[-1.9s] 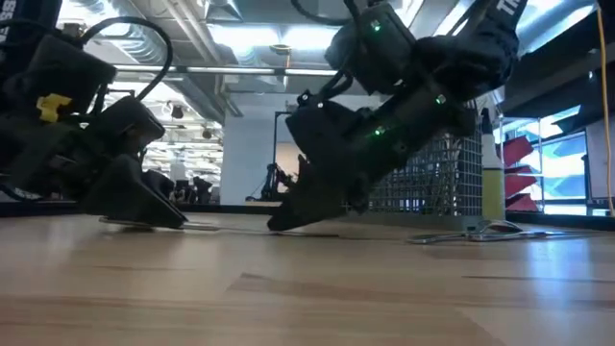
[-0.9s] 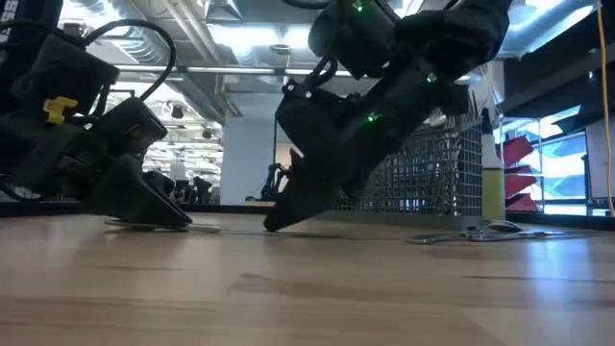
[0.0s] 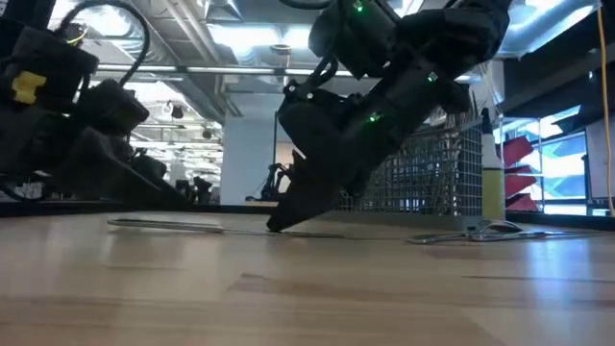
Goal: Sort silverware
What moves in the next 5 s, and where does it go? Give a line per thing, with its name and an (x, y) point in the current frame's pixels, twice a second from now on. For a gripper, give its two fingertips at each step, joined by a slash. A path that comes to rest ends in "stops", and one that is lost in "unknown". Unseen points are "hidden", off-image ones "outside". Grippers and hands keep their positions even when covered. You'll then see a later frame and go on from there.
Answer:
silver table knife: (226, 229) (226, 229) (226, 229) (234, 230) (262, 233) (282, 235) stops
left gripper: (180, 206)/(193, 207) (151, 227)/(180, 221) (154, 228)/(184, 220) (176, 223)/(207, 217) (188, 216)/(217, 211) (204, 197)/(232, 196) (204, 180)/(239, 182) (204, 200)/(232, 201) (205, 220)/(226, 219) (190, 230)/(219, 224) (202, 232)/(219, 225)
right gripper: (272, 231)/(266, 226) (271, 231)/(265, 226) (272, 231)/(266, 226) (282, 233)/(276, 227) (311, 226)/(304, 220) (332, 167)/(327, 162) (347, 86)/(344, 80) (345, 134)/(341, 126) (342, 182)/(337, 173) stops

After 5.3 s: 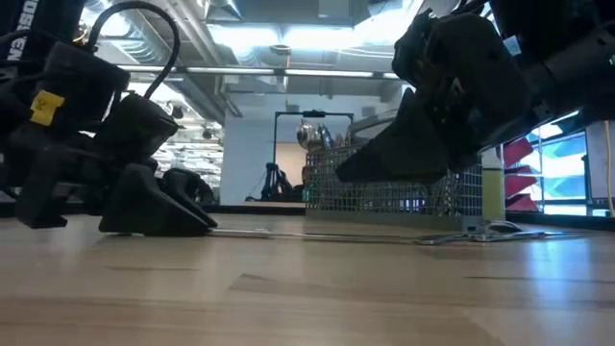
silver table knife: (282, 235) (265, 232) (253, 179) (235, 93) (221, 12) hidden hidden hidden hidden hidden hidden
left gripper: (209, 232)/(218, 226) (205, 230)/(213, 225) (208, 183)/(216, 178) (211, 100)/(217, 99) (211, 17)/(216, 22) outside outside outside outside outside outside
right gripper: (341, 181)/(335, 172) (310, 66)/(307, 59) outside outside outside outside outside outside outside outside outside

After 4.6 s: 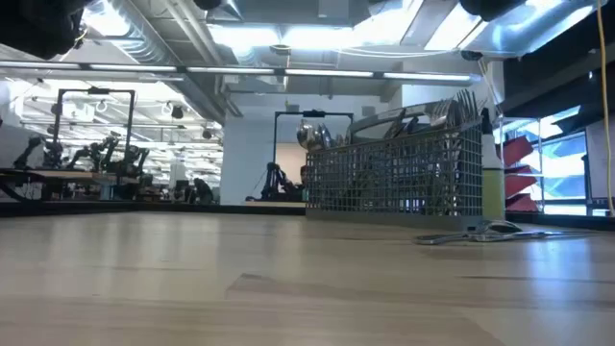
silver table knife: hidden hidden hidden (344, 46) (381, 131) (393, 160) stops
left gripper: outside outside outside outside (252, 0)/(268, 2) (250, 0)/(269, 15) (252, 0)/(271, 30) (250, 6)/(271, 44) (247, 13)/(269, 51) (245, 17)/(268, 55) (245, 17)/(268, 56)
right gripper: outside outside outside outside (363, 93)/(350, 88) (389, 84)/(381, 79) (439, 150)/(449, 150) (469, 201)/(486, 204) (474, 227)/(491, 228) (479, 224)/(488, 224) outside

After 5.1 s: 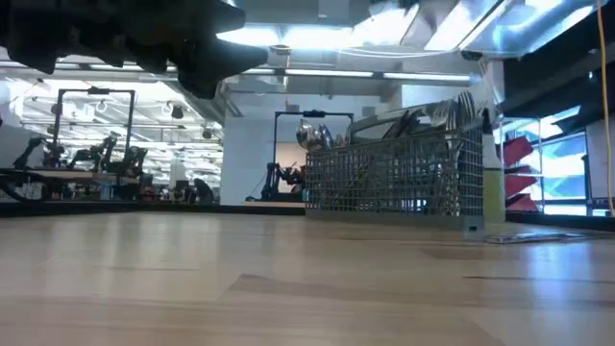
silver spoon: hidden hidden (360, 97) (355, 101) (346, 107) (338, 134) (346, 140) (357, 153) (359, 157) stops
left gripper: (245, 17)/(268, 56) (242, 30)/(266, 63) (239, 43)/(265, 70) (239, 55)/(264, 78) (240, 66)/(264, 87) (239, 71)/(263, 92) (238, 74)/(262, 94) (237, 75)/(262, 95) (237, 76)/(261, 96) stops
right gripper: outside outside (365, 90)/(370, 90) (358, 95)/(363, 95) (346, 101)/(351, 101) (338, 108)/(350, 109) (333, 103)/(349, 105) (334, 99)/(347, 106) (348, 105)/(358, 111) (365, 113)/(373, 115) (373, 122)/(380, 122)

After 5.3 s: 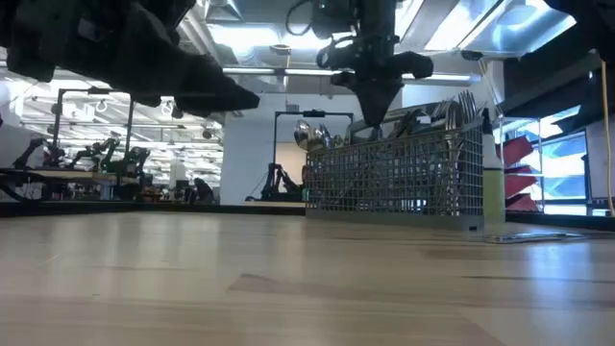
silver spoon: (359, 161) (360, 160) (350, 111) (350, 109) (344, 115) (332, 123) (327, 161) stops
left gripper: (233, 83)/(259, 101) (233, 83)/(259, 101) (233, 83)/(259, 101) (234, 84)/(261, 102) (233, 87)/(261, 104) (228, 94)/(258, 110) (227, 96)/(258, 111) (283, 91)/(300, 109) (338, 117)/(349, 124) (394, 143)/(399, 139) (401, 156)/(406, 149)
right gripper: (370, 127)/(378, 127) (376, 129)/(381, 129) (358, 69)/(363, 69) (358, 66)/(363, 66) (349, 73)/(353, 73) (329, 85)/(333, 85) (342, 83)/(347, 84) (384, 55)/(389, 55) outside outside (557, 220)/(563, 223)

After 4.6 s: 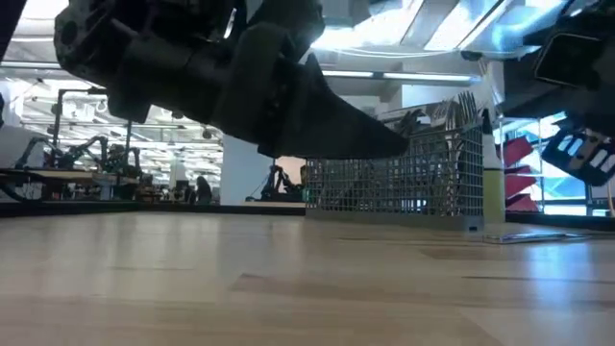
silver table knife: (540, 236) (540, 236) (541, 236) (540, 236) (468, 238) (334, 239) (240, 239) (220, 240) (231, 241) (241, 240) (251, 240)
left gripper: (405, 148)/(408, 142) (401, 156)/(406, 149) (401, 155)/(405, 148) (397, 156)/(401, 149) (333, 173)/(341, 168) (204, 189)/(219, 189) (67, 183)/(101, 183) (94, 197)/(133, 199) (98, 225)/(139, 224) (125, 231)/(155, 224) (153, 237)/(171, 223)
right gripper: outside (559, 220)/(565, 223) (570, 223)/(576, 226) (575, 233)/(581, 236) (514, 233)/(521, 238) (405, 232)/(412, 238) (328, 233)/(335, 239) (318, 233)/(326, 240) (314, 223)/(321, 230) stops

